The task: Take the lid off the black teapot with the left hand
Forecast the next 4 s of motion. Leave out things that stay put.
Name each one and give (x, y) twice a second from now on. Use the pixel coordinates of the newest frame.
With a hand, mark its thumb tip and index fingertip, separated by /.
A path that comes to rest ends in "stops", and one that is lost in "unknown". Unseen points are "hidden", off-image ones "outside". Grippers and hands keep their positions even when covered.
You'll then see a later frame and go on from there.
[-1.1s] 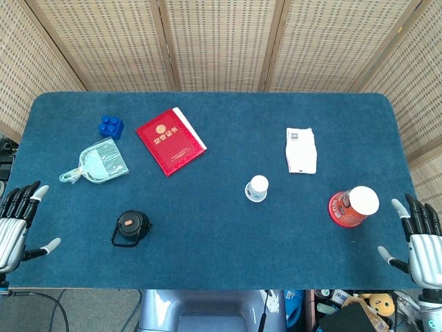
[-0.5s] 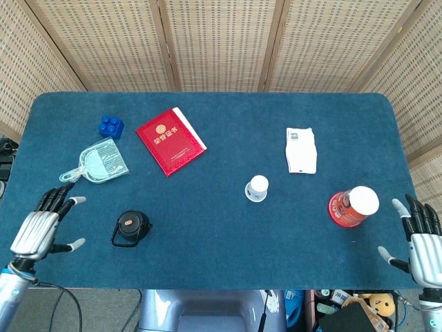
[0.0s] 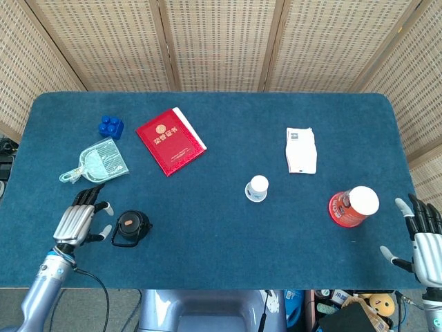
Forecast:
black teapot lid with a tan knob: (129, 222) (129, 222) (129, 222) (129, 222) (129, 222) (136, 200) (162, 199) (163, 210) (163, 210)
left robot hand: (110, 226)/(112, 214) (121, 226)/(123, 216) (126, 227)/(127, 218) (129, 227)/(130, 219) (130, 226)/(130, 219) (135, 203)/(135, 197) (162, 202)/(162, 196) (165, 213)/(170, 181) (129, 200)/(130, 154)

